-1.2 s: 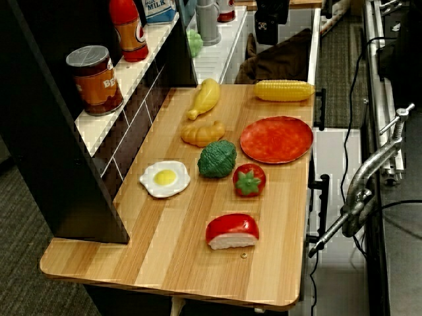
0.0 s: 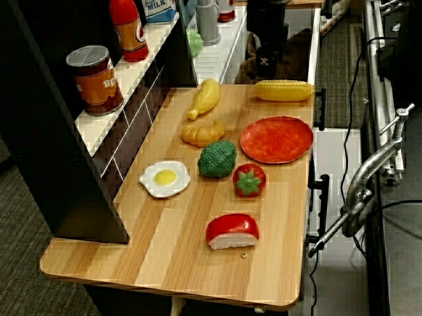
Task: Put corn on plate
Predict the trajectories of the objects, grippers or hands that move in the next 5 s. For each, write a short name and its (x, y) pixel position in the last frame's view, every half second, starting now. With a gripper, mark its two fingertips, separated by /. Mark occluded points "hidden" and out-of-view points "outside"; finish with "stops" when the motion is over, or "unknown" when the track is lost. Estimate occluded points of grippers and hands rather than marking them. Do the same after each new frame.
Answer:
yellow toy corn cob: (284, 91) (284, 91) (285, 91) (285, 91) (278, 83) (269, 73) (267, 69) (275, 73) (283, 78) (271, 90) (271, 106)
black robot gripper: (266, 78)/(270, 57) (271, 86)/(277, 65) (276, 94)/(283, 73) (283, 99)/(288, 81) (276, 94)/(281, 77) (267, 87)/(270, 69) (264, 84)/(267, 66) (271, 90)/(273, 70) (279, 95)/(280, 75) (266, 108)/(268, 87) (262, 115)/(265, 93)

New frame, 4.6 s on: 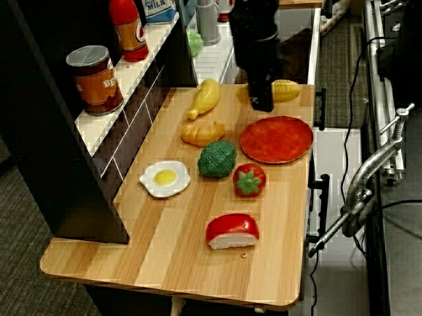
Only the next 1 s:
yellow toy corn cob: (268, 92) (271, 109) (274, 127)
black robot gripper: (264, 110)/(266, 89) (262, 117)/(265, 94) (260, 124)/(264, 99)

